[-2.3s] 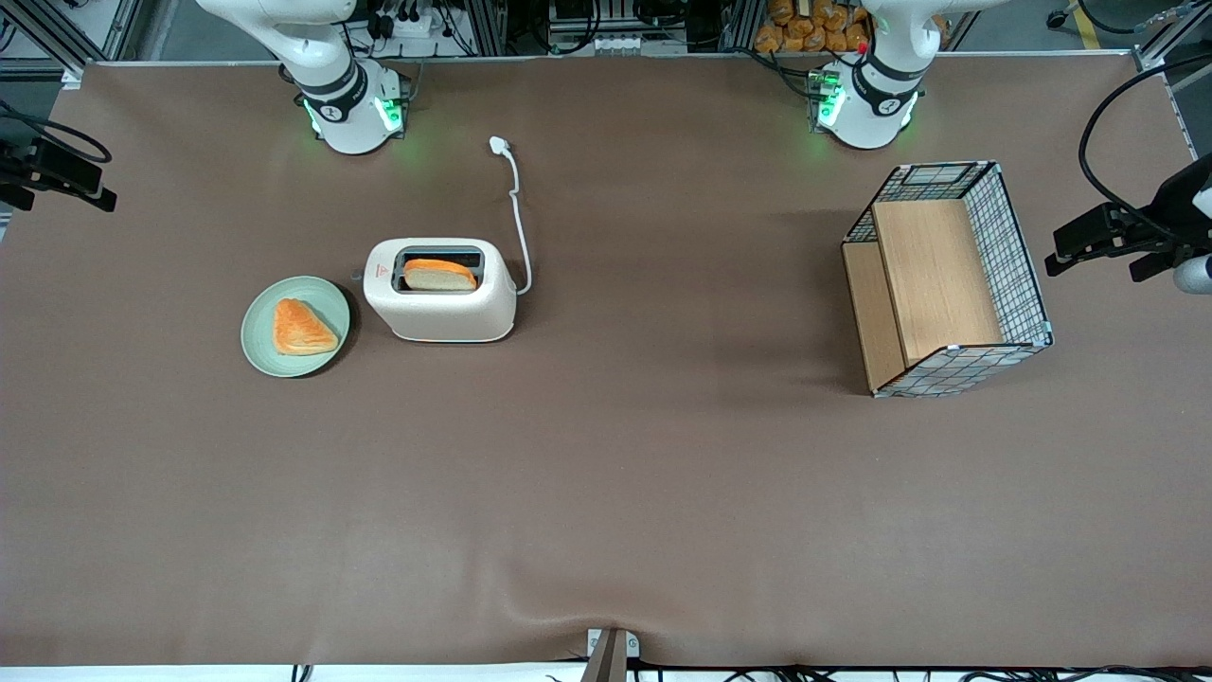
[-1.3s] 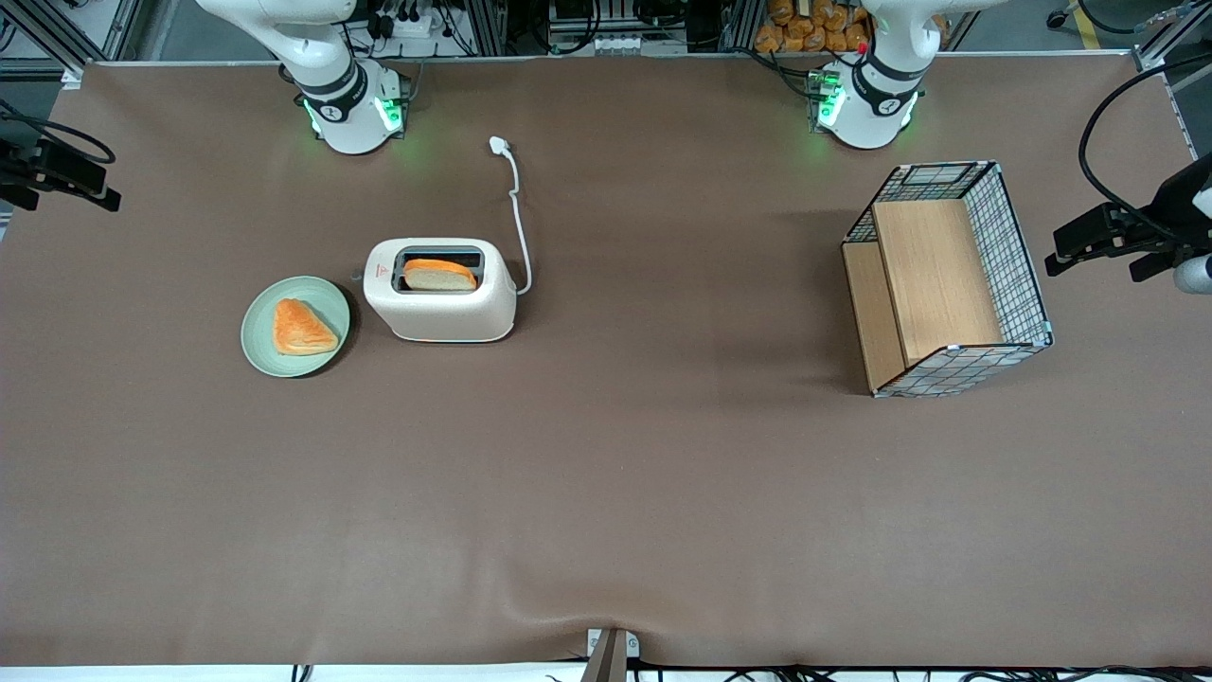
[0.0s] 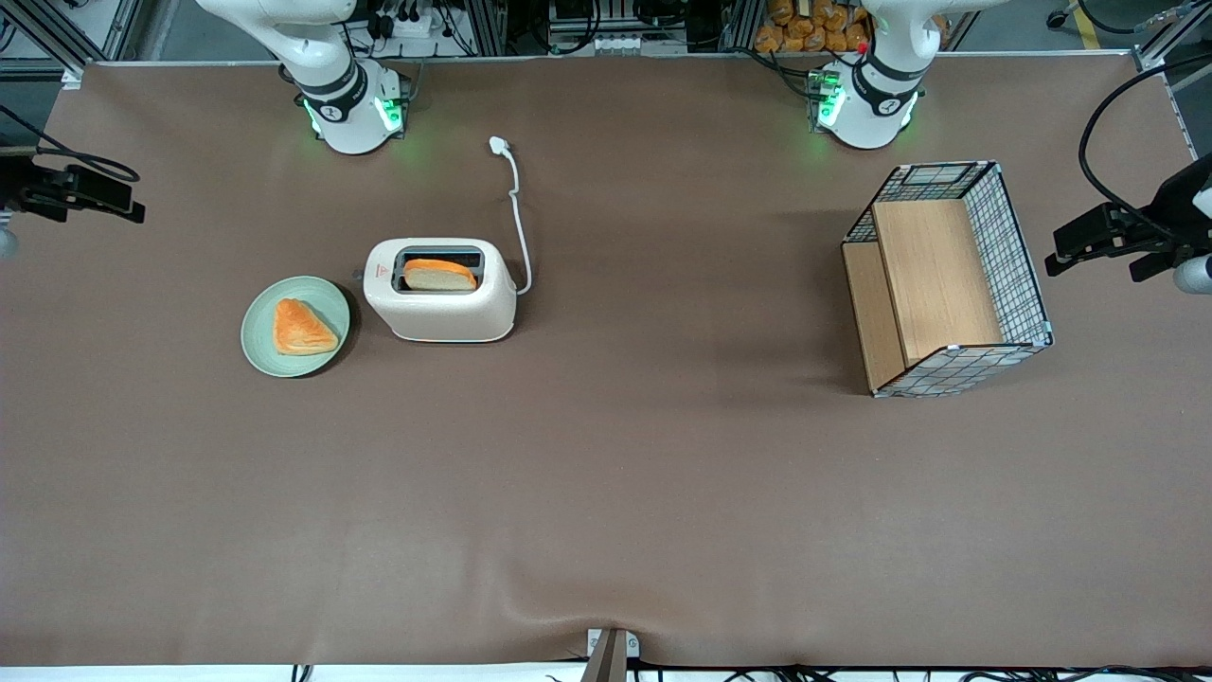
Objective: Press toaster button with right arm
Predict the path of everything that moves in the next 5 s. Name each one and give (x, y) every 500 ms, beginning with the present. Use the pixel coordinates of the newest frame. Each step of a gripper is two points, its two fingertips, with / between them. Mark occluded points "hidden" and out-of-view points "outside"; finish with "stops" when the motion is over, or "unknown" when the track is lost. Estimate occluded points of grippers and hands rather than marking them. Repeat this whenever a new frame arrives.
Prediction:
gripper: (71, 215)/(141, 215) (112, 219)/(175, 218) (137, 219)/(195, 218) (160, 219)/(215, 217) (204, 222)/(240, 220) (258, 231)/(269, 231) (290, 244)/(299, 245) (314, 256)/(323, 257) (341, 258)/(341, 258) (356, 263)/(356, 263) (353, 272)/(353, 272)

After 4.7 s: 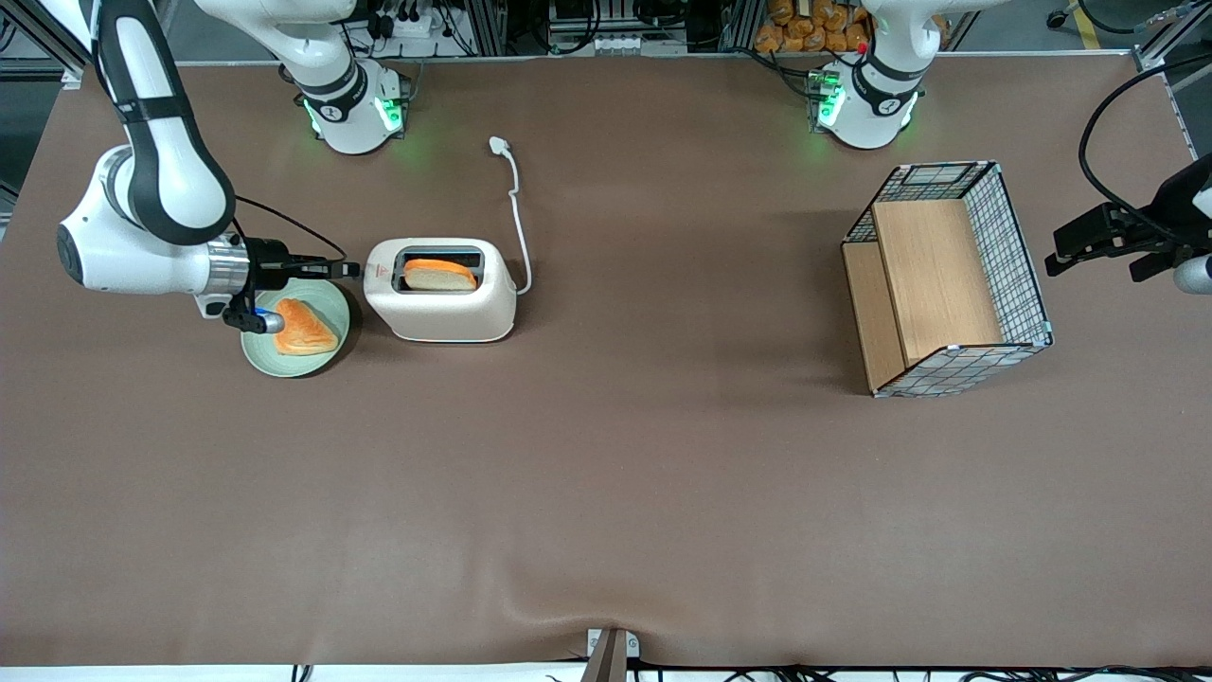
gripper: (358, 268)/(358, 268) (351, 273)/(351, 273) (352, 274)/(352, 274) (356, 279)/(356, 279) (364, 287)/(364, 287) (365, 289)/(365, 289) (358, 294)/(358, 294) (310, 313)/(321, 313) (223, 334)/(262, 326) (150, 328)/(205, 318) (179, 301)/(244, 294)

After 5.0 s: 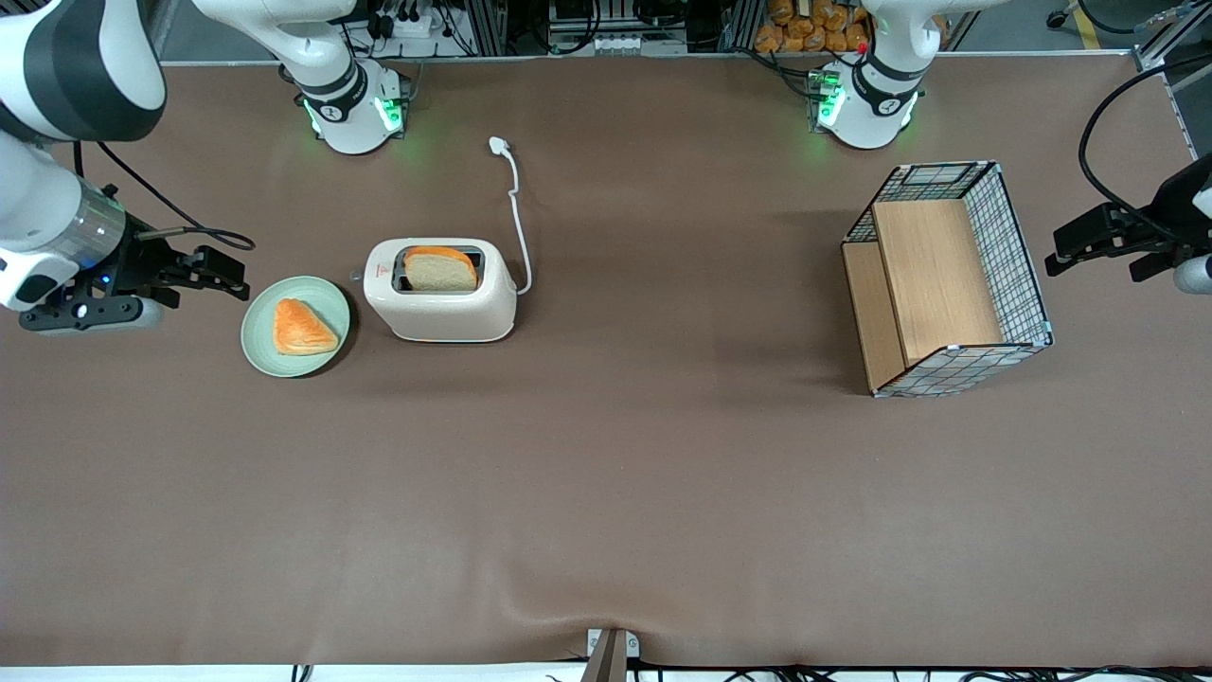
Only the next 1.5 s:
gripper: (180, 302)/(244, 295) (107, 268)/(181, 263) (43, 226)/(120, 226) (38, 220)/(115, 220)

